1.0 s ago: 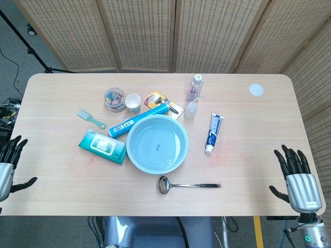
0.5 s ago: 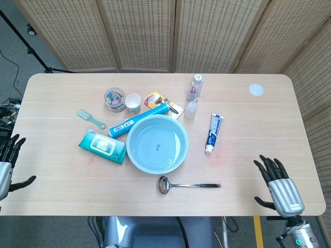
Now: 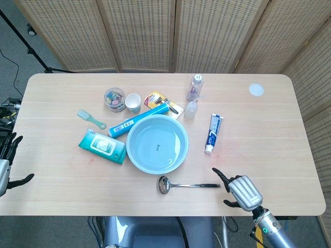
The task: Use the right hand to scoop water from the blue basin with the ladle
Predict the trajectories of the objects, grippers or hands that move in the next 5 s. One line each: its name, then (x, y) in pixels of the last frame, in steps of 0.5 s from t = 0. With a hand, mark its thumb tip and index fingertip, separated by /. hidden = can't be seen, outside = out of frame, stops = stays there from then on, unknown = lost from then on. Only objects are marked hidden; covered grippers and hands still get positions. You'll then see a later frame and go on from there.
steel ladle with black handle: (187, 185) (187, 185) (187, 185) (187, 185) (187, 185) (188, 187) (189, 189) (193, 183) (198, 171) (187, 160) (174, 145)
right robot hand: (224, 201)/(213, 169) (217, 203)/(207, 178) (208, 198)/(202, 180) (203, 193)/(200, 180) (203, 192)/(199, 180) (203, 188)/(200, 181) (205, 185)/(203, 180) (210, 180)/(209, 175) (218, 169)/(216, 164) (207, 156)/(205, 150) (190, 139)/(188, 133)

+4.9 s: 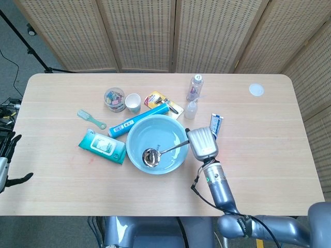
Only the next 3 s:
steel ladle with black handle: (173, 148) (179, 130) (174, 129) (173, 135) (176, 139) (178, 136) (174, 131)
right robot hand: (190, 142)/(188, 136) (191, 127)/(190, 121) (184, 125)/(182, 119) (180, 130)/(179, 123) (186, 137)/(185, 131) (192, 136)/(190, 130) (189, 130)/(187, 123)

